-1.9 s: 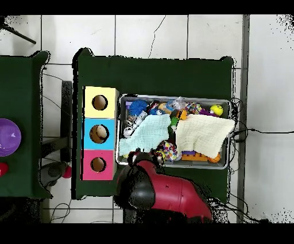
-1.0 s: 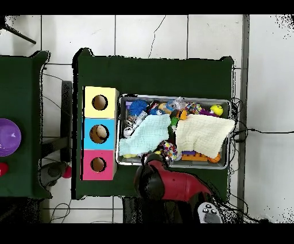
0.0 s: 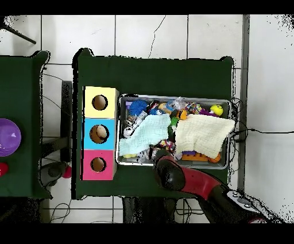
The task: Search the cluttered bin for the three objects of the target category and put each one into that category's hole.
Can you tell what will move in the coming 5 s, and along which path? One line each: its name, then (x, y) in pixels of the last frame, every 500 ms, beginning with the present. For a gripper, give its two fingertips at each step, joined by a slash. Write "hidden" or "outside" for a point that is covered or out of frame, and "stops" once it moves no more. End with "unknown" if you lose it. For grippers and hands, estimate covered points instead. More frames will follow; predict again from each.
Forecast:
multicolored polka-dot cloth: (166, 148) (161, 148) (160, 148) (161, 148) (161, 148) (161, 148) (161, 148) (161, 148) (161, 148) (162, 148) (165, 147)
gripper: (153, 145)/(161, 146) (146, 143)/(153, 145) (144, 140)/(144, 140) (138, 134)/(138, 134) (136, 131)/(145, 131) (141, 140)/(150, 138) (148, 141)/(157, 140) (155, 138)/(164, 138) (152, 138)/(161, 137) (146, 134)/(154, 132) (152, 127)/(159, 125)

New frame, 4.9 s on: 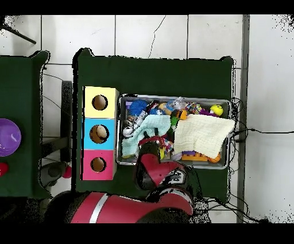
light blue cloth: (147, 131) (148, 130) (160, 131) (171, 127) (173, 124) (171, 123) (177, 125) (183, 124) (189, 118) (197, 114) (202, 111)
green-headed colorful toy: (173, 123) (175, 123) hidden hidden hidden hidden hidden (170, 129) (171, 128) stops
gripper: (150, 129)/(158, 127) (155, 126)/(155, 126) (177, 128)/(177, 128) (190, 123)/(190, 123) (187, 117)/(187, 117) (184, 115)/(184, 115) (194, 117)/(194, 117) (203, 114)/(203, 114) (207, 108)/(207, 108) (217, 104)/(217, 104) (223, 102)/(223, 102)

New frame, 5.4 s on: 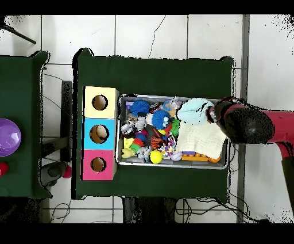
light blue cloth: (196, 111) (188, 113) (184, 114) (184, 115) (192, 116) (203, 117) (207, 117) (203, 116) (192, 112) (185, 109) (185, 108)
gripper: (212, 103)/(212, 103) (189, 110)/(189, 110) (181, 116)/(181, 116) (183, 117)/(183, 117) (208, 119)/(208, 119) (229, 117)/(229, 117) (233, 116)/(233, 116) (224, 115)/(224, 115) (204, 110)/(204, 110) (184, 111)/(193, 108) (181, 113)/(190, 109)

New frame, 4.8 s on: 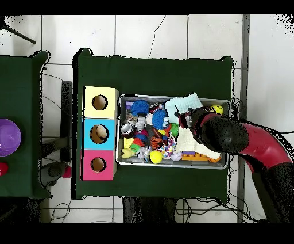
gripper: (181, 112)/(191, 108) (176, 116)/(185, 113) (156, 122)/(165, 119) (144, 130)/(153, 127) (156, 138)/(164, 136) (169, 141)/(178, 139) (179, 136)/(188, 136) (175, 138)/(184, 138) (168, 146)/(177, 146) (165, 147)/(174, 147) (170, 133)/(179, 133)

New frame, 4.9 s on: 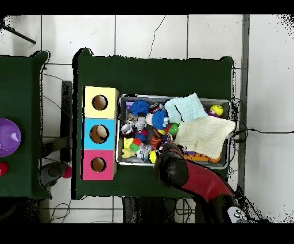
multicolored polka-dot cloth: (167, 147) hidden hidden (168, 147) (168, 147) (168, 147) (168, 147) (171, 147) (175, 148) (175, 148) (173, 148)
gripper: (166, 143)/(175, 143) (174, 123)/(184, 123) (170, 120)/(180, 120) (161, 120)/(171, 120) (148, 126)/(157, 126) (145, 135)/(154, 134) (151, 139)/(160, 138) (161, 138)/(169, 137) (165, 137)/(173, 136) (164, 135)/(172, 135) (157, 137)/(165, 138)

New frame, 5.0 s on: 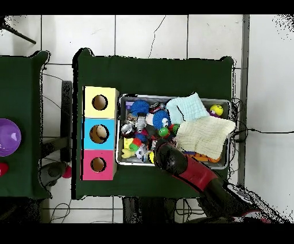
multicolored polka-dot cloth: (173, 148) (171, 149) (171, 150) (172, 149) (174, 148) (178, 148) (178, 151) (169, 167) (160, 178) (160, 178) hidden
orange and black striped ball: (155, 143) hidden hidden hidden hidden hidden (167, 143) (161, 146) (148, 147) (131, 149) (118, 151)
gripper: (151, 141)/(159, 142) (145, 144)/(153, 145) (144, 141)/(153, 141) (150, 140)/(158, 139) (159, 140)/(166, 138) (173, 138)/(174, 138) (173, 142)/(174, 142) (162, 150)/(163, 150) (149, 147)/(149, 147) (131, 147)/(132, 147) (120, 151)/(120, 151)

